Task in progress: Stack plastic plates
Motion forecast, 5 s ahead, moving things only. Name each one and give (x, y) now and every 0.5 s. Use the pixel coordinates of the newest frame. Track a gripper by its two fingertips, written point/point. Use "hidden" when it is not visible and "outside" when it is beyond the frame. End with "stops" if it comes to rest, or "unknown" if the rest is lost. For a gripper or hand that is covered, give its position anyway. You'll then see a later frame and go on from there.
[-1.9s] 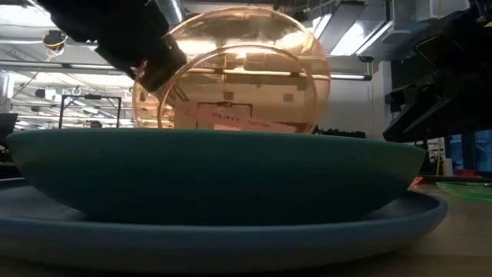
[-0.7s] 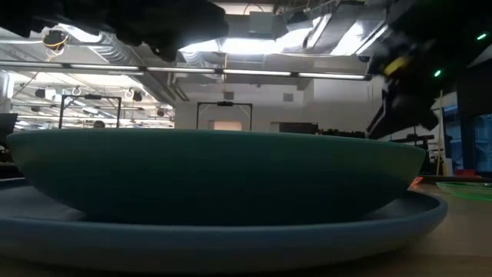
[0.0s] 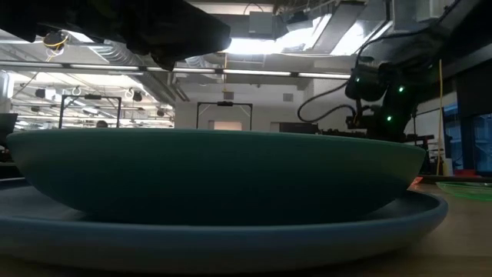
translucent orange plate: (377, 182) hidden hidden hidden (297, 127) (265, 85) hidden hidden hidden hidden hidden
robot's left gripper: (229, 41)/(228, 32) (229, 40)/(227, 31) (229, 39)/(227, 30) (229, 40)/(227, 31) (230, 41)/(229, 33) (231, 40)/(230, 31) (231, 40)/(230, 32) (231, 41)/(230, 32) (238, 78)/(240, 72) (223, 131)/(227, 133) (219, 160)/(219, 164)
robot's right gripper: (366, 167)/(371, 164) (367, 176)/(368, 175) (354, 169)/(354, 169) (339, 152)/(339, 152) (348, 80)/(348, 80) (350, 10)/(349, 11) (316, 54)/(314, 54) (323, 66)/(296, 75) (382, 33)/(353, 45) (387, 117)/(370, 119) (380, 117)/(365, 119)

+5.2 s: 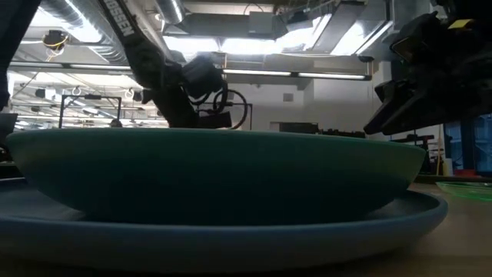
translucent blue plate: hidden hidden hidden (251, 149) (249, 133) (239, 78) (215, 75) (231, 118) hidden hidden hidden
robot's left gripper: (220, 168)/(221, 173) (213, 175)/(214, 178) (218, 173)/(218, 173) (237, 130)/(237, 130) (238, 108)/(237, 108) (212, 32)/(212, 32) (171, 14)/(170, 14) (191, 59)/(182, 50) (179, 48)/(161, 33) (203, 73)/(191, 63) (207, 69)/(195, 59)
robot's right gripper: (380, 118)/(366, 119) (380, 118)/(366, 119) (380, 118)/(366, 119) (381, 119)/(366, 120) (381, 119)/(366, 120) (381, 120)/(367, 121) (382, 122)/(368, 123) (382, 122)/(368, 123) (383, 123)/(369, 124) (484, 130)/(460, 136) outside

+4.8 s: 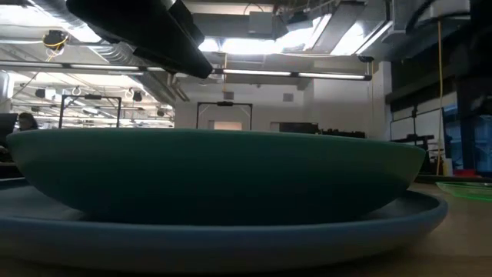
translucent green plate: (487, 191) (487, 191) (485, 190) (465, 182) (435, 163) (373, 71) (297, 53) (249, 90) hidden hidden hidden
robot's left gripper: (206, 70)/(194, 60) (207, 69)/(195, 59) (208, 69)/(196, 58) (208, 69)/(196, 58) (208, 69)/(196, 59) (209, 4)/outside outside outside outside outside (206, 54)/(203, 51)
robot's right gripper: outside outside outside outside (466, 128)/(466, 128) (439, 16)/(439, 16) (377, 3)/(377, 3) (303, 58)/(303, 58) (310, 78)/(302, 78) (331, 70)/(312, 72) (391, 83)/(380, 84)

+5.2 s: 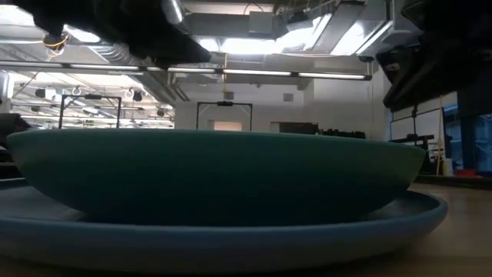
robot's left gripper: (210, 55)/(207, 50) (186, 59)/(183, 54) (149, 61)/(145, 56) (140, 64)/(136, 59) (132, 63)/(129, 58) (131, 66)/(128, 61) (126, 60)/(126, 60) stops
robot's right gripper: (392, 91)/(385, 91) (405, 45)/(400, 48) (418, 43)/(413, 46) (424, 55)/(419, 59) (423, 57)/(422, 57) (420, 58)/(419, 59) (415, 61)/(413, 61) (422, 47)/(421, 47) (396, 60)/(396, 60) (385, 74)/(385, 74) (385, 74)/(385, 74)

